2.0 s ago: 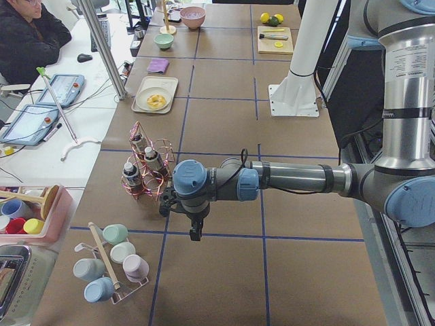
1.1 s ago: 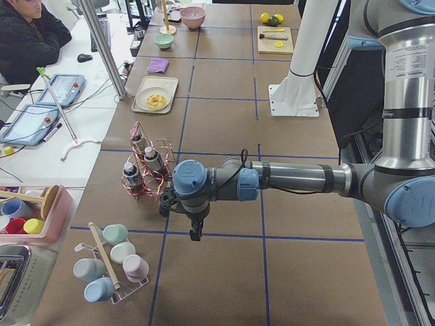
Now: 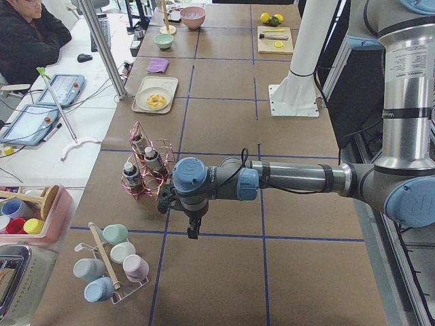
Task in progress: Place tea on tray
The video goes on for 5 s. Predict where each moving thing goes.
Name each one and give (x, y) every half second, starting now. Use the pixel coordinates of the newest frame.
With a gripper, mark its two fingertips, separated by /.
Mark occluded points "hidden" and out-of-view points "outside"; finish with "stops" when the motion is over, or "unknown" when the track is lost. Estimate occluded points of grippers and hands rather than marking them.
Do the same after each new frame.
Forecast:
robot's left gripper: (196, 233)/(201, 209) (194, 230)/(200, 206) (184, 220)/(192, 197) (172, 202)/(180, 180) (170, 181)/(177, 159) (166, 160)/(171, 139) (164, 150)/(170, 131) (164, 148)/(169, 132) (161, 154)/(166, 138) (158, 156)/(162, 141) (154, 156)/(159, 141)

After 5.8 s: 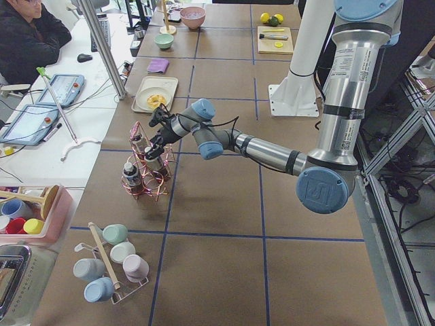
tea bottle with white cap: (155, 162) (155, 162) (155, 162) (153, 160) (152, 157) (152, 150) (151, 144) (157, 133) (170, 119) (185, 103) (200, 88)
robot's left gripper: (147, 156)/(152, 143) (144, 157)/(149, 145) (144, 156)/(148, 146) (143, 153)/(145, 147) (139, 150)/(141, 144) (139, 141)/(141, 135) (138, 128)/(140, 122) (152, 107)/(153, 101) (175, 86)/(176, 81) (192, 73)/(193, 69) (198, 69)/(199, 65)

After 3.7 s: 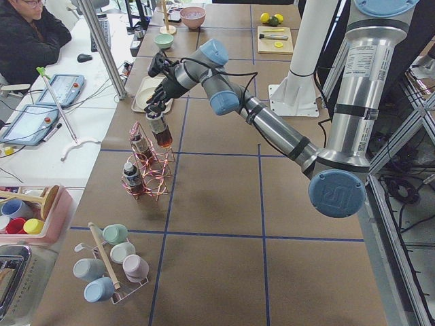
tea bottle with white cap: (160, 129) (175, 114) (190, 98) (204, 83) (207, 83) (208, 84) (209, 86) (211, 86) (211, 86) hidden hidden
robot's left gripper: (160, 100)/(161, 94) (182, 81)/(184, 76) (195, 71)/(195, 67) (198, 69)/(199, 65) (199, 71)/(200, 67) (200, 73)/(201, 69) (201, 73)/(202, 68) (203, 70)/(204, 58) (203, 72)/(205, 60) (206, 92)/(208, 80) (210, 111)/(211, 98)
robot's right gripper: outside outside outside outside outside outside outside outside outside outside (198, 13)/(199, 8)

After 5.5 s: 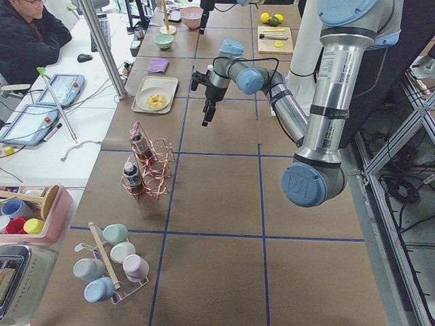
tea bottle with white cap: hidden hidden hidden (211, 86) (211, 86) (211, 86) (209, 85) (194, 79) (179, 72) (165, 66) (162, 67)
robot's left gripper: (204, 125)/(205, 113) (195, 150)/(199, 137) (184, 182)/(191, 165) (180, 198)/(188, 179) (180, 199)/(188, 180) (180, 199)/(188, 180) (180, 199)/(188, 180) (180, 199)/(188, 180) (179, 197)/(187, 178) stops
robot's right gripper: (200, 33)/(202, 27) (208, 52)/(210, 45) (211, 65)/(214, 57) (211, 72)/(214, 63) (211, 73)/(213, 66) (210, 73)/(211, 67) (210, 72)/(211, 68) (207, 68)/(208, 65) (186, 54)/(187, 50) (162, 52)/(164, 48) (156, 52)/(157, 49)

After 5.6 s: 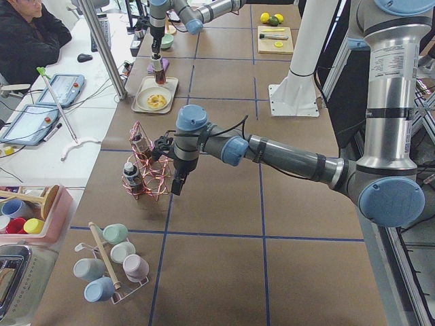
robot's left gripper: (177, 194)/(186, 175) (177, 194)/(186, 175) (177, 195)/(186, 176) (178, 197)/(186, 178) (183, 215)/(188, 192) (194, 236)/(198, 211) (200, 241)/(202, 215) stops
robot's right gripper: (155, 56)/(156, 52) (154, 57)/(155, 54) (153, 58)/(156, 49) (158, 38)/(161, 31) (186, 15)/(186, 8) outside outside (221, 0)/outside outside stops

